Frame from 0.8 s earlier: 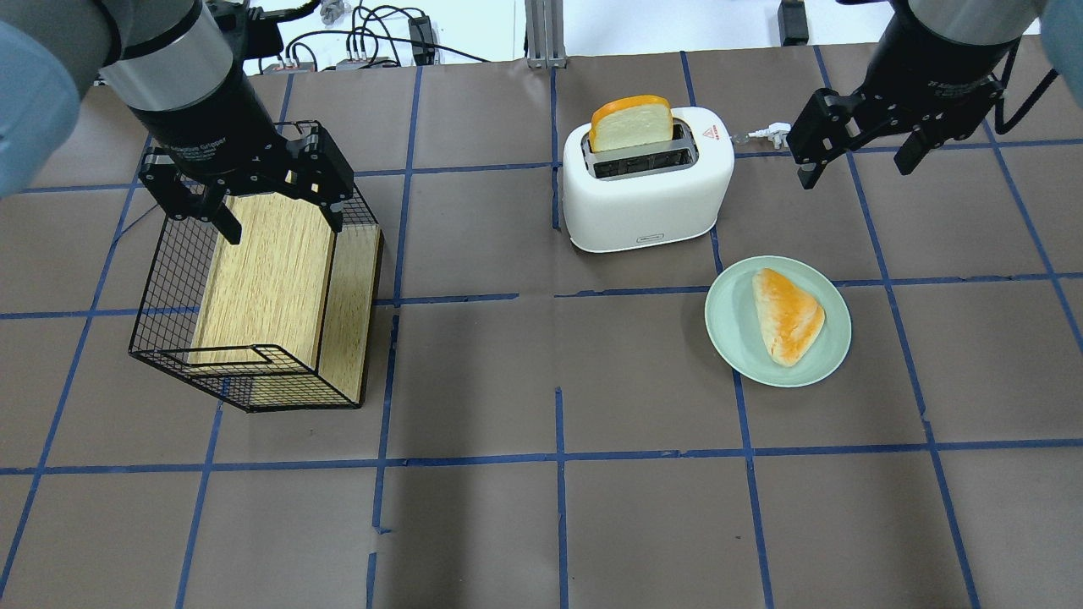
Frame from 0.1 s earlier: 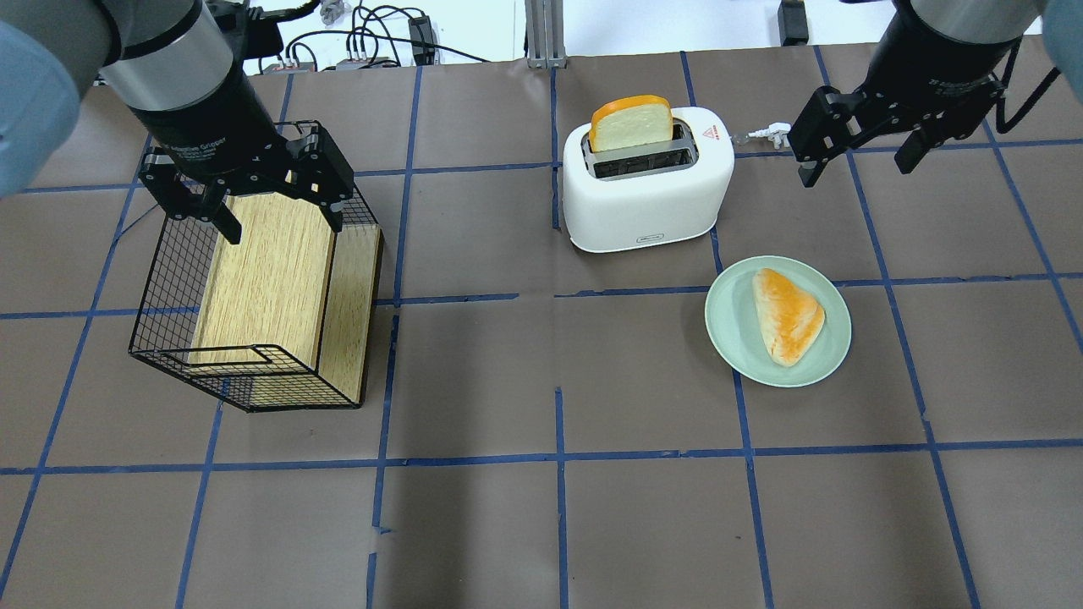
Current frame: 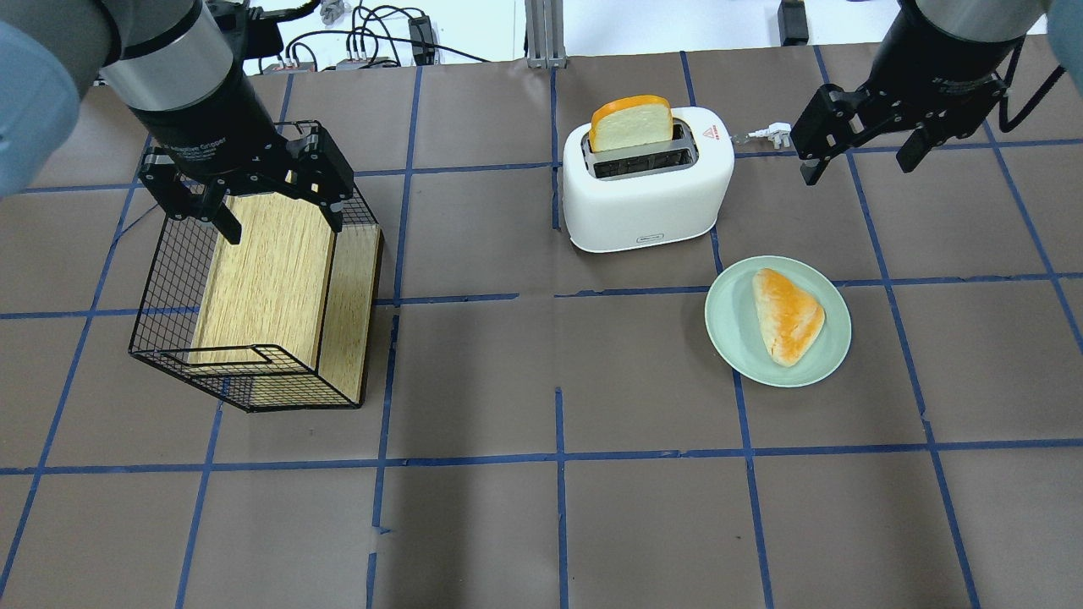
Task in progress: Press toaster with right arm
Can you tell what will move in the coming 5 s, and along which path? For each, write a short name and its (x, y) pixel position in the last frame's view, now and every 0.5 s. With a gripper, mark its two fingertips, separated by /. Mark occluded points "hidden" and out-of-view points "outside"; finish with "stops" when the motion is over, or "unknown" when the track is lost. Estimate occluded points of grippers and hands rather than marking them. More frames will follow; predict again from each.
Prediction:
robot's right gripper: (810, 176)/(897, 165) (810, 143)/(862, 141) (812, 125)/(814, 125) (771, 126)/(771, 126) (755, 135)/(755, 135) (748, 141)/(748, 141) (745, 144)/(745, 144) (743, 146)/(743, 146) (737, 153)/(737, 153) (739, 144)/(740, 145) (777, 95)/(809, 91)

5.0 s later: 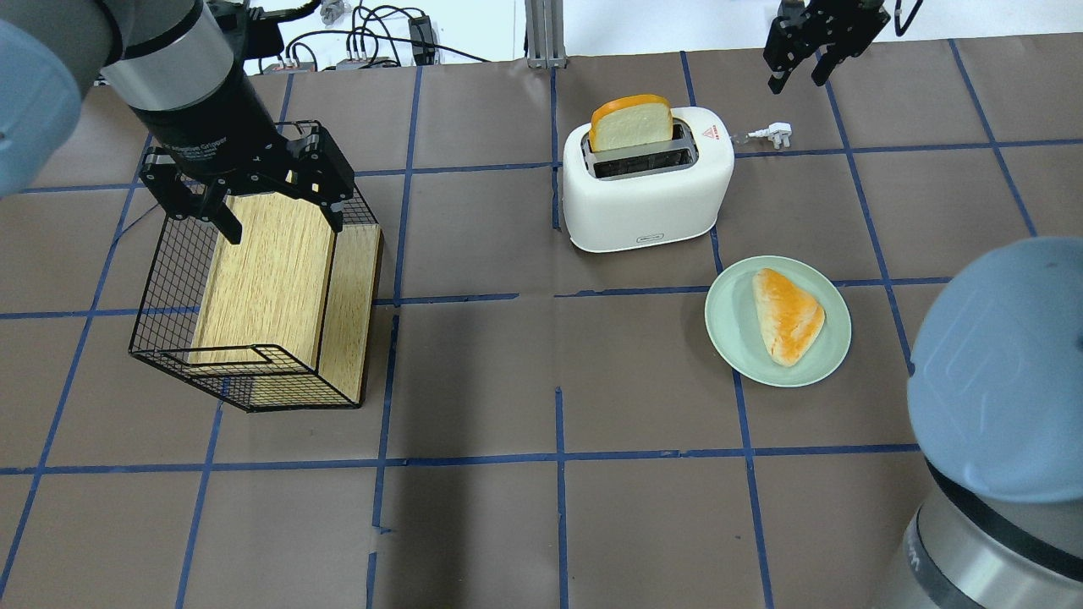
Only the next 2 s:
robot's right gripper: (776, 90)/(812, 84) (757, 33)/(823, 24) (803, 99)/(886, 88) (815, 164)/(903, 149) (812, 184)/(900, 167)

